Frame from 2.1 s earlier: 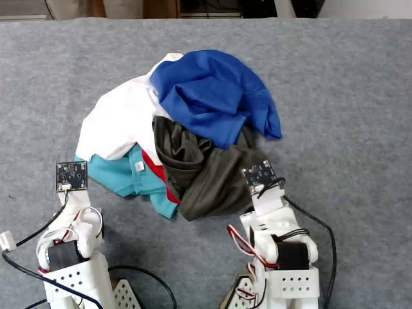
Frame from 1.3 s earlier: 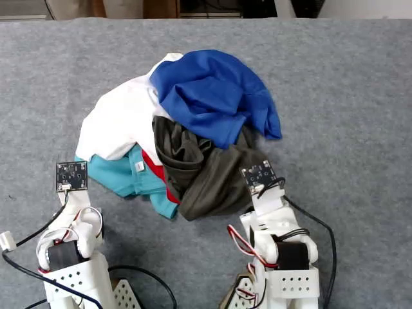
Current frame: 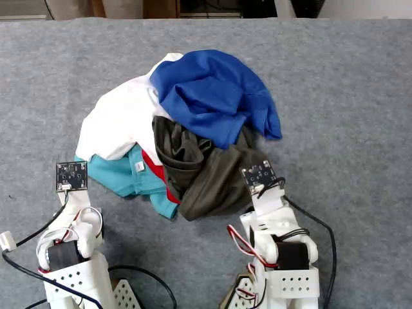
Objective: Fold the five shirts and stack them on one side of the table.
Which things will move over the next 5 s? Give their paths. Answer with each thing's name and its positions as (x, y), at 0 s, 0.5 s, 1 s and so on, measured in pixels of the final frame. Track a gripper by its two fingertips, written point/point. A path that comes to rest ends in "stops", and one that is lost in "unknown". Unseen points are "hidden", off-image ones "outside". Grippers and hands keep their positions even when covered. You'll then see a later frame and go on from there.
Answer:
white shirt: (133, 114) (133, 114) (133, 114) (133, 114) (133, 114) (133, 114) (133, 114) (133, 114) (133, 115) (130, 118) (118, 126)
royal blue shirt: (216, 96) (216, 96) (216, 96) (216, 96) (216, 96) (216, 96) (216, 96) (216, 96) (216, 96) (215, 96) (203, 96)
left gripper: (80, 218)/(86, 218) (72, 203)/(79, 202) (49, 164)/(56, 162) (38, 148)/(51, 147) (64, 162)/(90, 163) (84, 157)/(114, 156) (75, 140)/(101, 134) (76, 148)/(99, 136) (80, 140)/(86, 136) (64, 143)/(71, 140) (37, 145)/(43, 142)
right gripper: (254, 211)/(260, 209) (254, 211)/(260, 209) (254, 211)/(260, 209) (254, 211)/(260, 209) (254, 211)/(260, 209) (254, 211)/(260, 209) (254, 211)/(260, 209) (252, 211)/(258, 209) (239, 207)/(245, 204) (255, 149)/(264, 144) (272, 129)/(290, 124)

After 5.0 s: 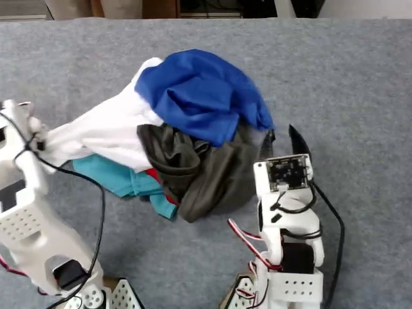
white shirt: (118, 126) (98, 133) (96, 133) (96, 134) (97, 134) (101, 135) (102, 135) (104, 135) (107, 134) (98, 135) (86, 137)
royal blue shirt: (203, 96) (179, 97) (173, 98) (170, 98) (170, 98) (170, 98) (170, 98) (170, 98) (170, 98) (170, 100) (169, 103)
dark olive shirt: (202, 169) (192, 171) (189, 171) (187, 171) (187, 171) (187, 172) (194, 168) (252, 170) (265, 170) (262, 170) (257, 170)
red shirt: (187, 154) (183, 154) (183, 154) (182, 154) (182, 154) (182, 154) (182, 154) (182, 154) (182, 154) (178, 154) (174, 154)
left gripper: (37, 145)/(43, 142) (1, 156)/(6, 153) (1, 154)/(7, 151) (4, 152)/(10, 148) (8, 150)/(15, 146) (21, 148)/(28, 144) (21, 148)/(28, 144) (21, 148)/(28, 144) (48, 139)/(69, 124) (74, 137)/(95, 123) (98, 137)/(115, 128)
right gripper: (272, 129)/(290, 124) (220, 149)/(234, 145) (197, 171)/(213, 162) (192, 177)/(211, 164) (183, 206)/(203, 189) (187, 210)/(194, 205) (248, 171)/(255, 167) (329, 166)/(335, 166) (332, 162)/(397, 161) (316, 165)/(374, 164) (300, 171)/(331, 169)

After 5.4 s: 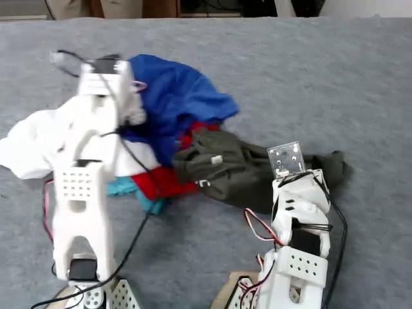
white shirt: (76, 138) (44, 138) (13, 138) (13, 142) (13, 145) (13, 145) (13, 145) (11, 142) (9, 138) stops
royal blue shirt: (169, 105) (98, 119) (27, 133) (28, 130) (28, 127) (28, 127) (27, 127) (21, 122) (13, 115) stops
red shirt: (170, 153) (133, 145) (97, 136) (103, 136) (107, 136) (107, 136) (107, 137) (84, 140) (56, 143) (44, 155) (44, 162)
teal shirt: (127, 173) (124, 172) (120, 171) (123, 172) (124, 173) (124, 173) (122, 173) (113, 175) (104, 177) (103, 179) (107, 180)
left gripper: (117, 137)/(130, 132) (59, 163)/(65, 156) (0, 188)/(0, 180) (53, 176)/(76, 167) (86, 169)/(123, 157) (88, 168)/(124, 155) (93, 163)/(113, 157) (60, 161)/(71, 155) (17, 159)/(21, 153) (55, 151)/(77, 146) (103, 146)/(123, 143)
right gripper: (287, 175)/(296, 173) (287, 175)/(296, 173) (287, 175)/(296, 173) (287, 175)/(296, 173) (287, 175)/(296, 173) (278, 178)/(287, 175) (275, 178)/(284, 175) stops

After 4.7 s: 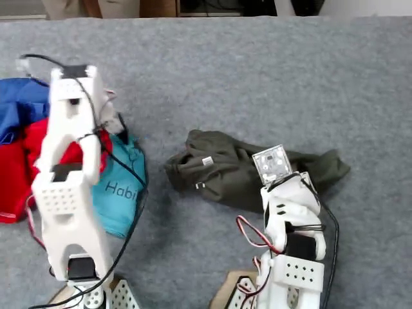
white shirt: (8, 136) (7, 132) (3, 113) (1, 114) (2, 119) (3, 124) (7, 127) (12, 130) (13, 132) (13, 142) hidden
royal blue shirt: (15, 114) (15, 114) hidden hidden hidden (4, 98) (16, 100) (31, 100) (30, 101) (26, 105) (14, 91)
red shirt: (43, 162) (36, 155) (3, 131) (6, 131) (10, 135) (18, 136) (40, 133) (61, 131) (59, 133) (55, 138) (27, 122)
teal shirt: (105, 180) (92, 174) (33, 152) (37, 146) (41, 148) (44, 151) (52, 152) (59, 150) (61, 151) (60, 147) (42, 148)
left gripper: (91, 147)/(127, 142) (85, 142)/(99, 139) (0, 130)/(5, 121) (0, 129)/(3, 117) outside outside (8, 150)/(11, 145) (14, 133)/(21, 126) (0, 138)/(5, 127) (71, 134)/(109, 118) (9, 145)/(32, 132)
right gripper: (275, 178)/(283, 175) (275, 178)/(283, 175) (273, 179)/(281, 175) (266, 181)/(275, 177) (274, 181)/(283, 178) (287, 180)/(296, 178) (289, 178)/(300, 176) (264, 179)/(278, 174) (241, 187)/(258, 178) (261, 183)/(270, 180) (261, 183)/(270, 180)

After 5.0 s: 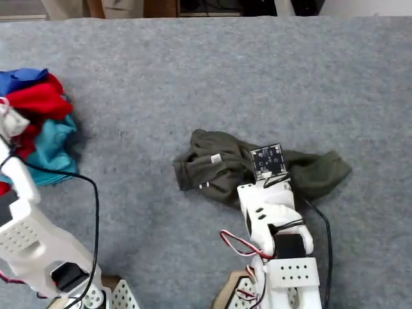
white shirt: hidden (6, 135) (8, 142) (11, 143) (14, 145) stops
royal blue shirt: (14, 91) (6, 82) (10, 84) (11, 85) (16, 86) stops
dark olive shirt: (256, 170) (256, 170) (255, 171) (256, 172) (259, 175) stops
red shirt: (27, 122) (22, 111) (23, 116) (21, 120) (23, 122) stops
left gripper: (9, 145)/(32, 132) (0, 164)/(0, 138) (14, 113)/(48, 82) (74, 143)/(112, 126) (109, 169)/(144, 160) (127, 166)/(162, 159) (164, 169)/(195, 163) (156, 163)/(179, 159) (123, 139)/(135, 135) (86, 144)/(97, 138) (86, 158)/(102, 151)
right gripper: (261, 183)/(270, 180) (261, 183)/(270, 180) (256, 184)/(265, 182) (256, 184)/(265, 182) (256, 184)/(265, 182) (256, 184)/(265, 182) (256, 184)/(265, 182) (262, 170)/(284, 164) (273, 147)/(315, 135) (237, 126)/(271, 112) (202, 144)/(227, 134)

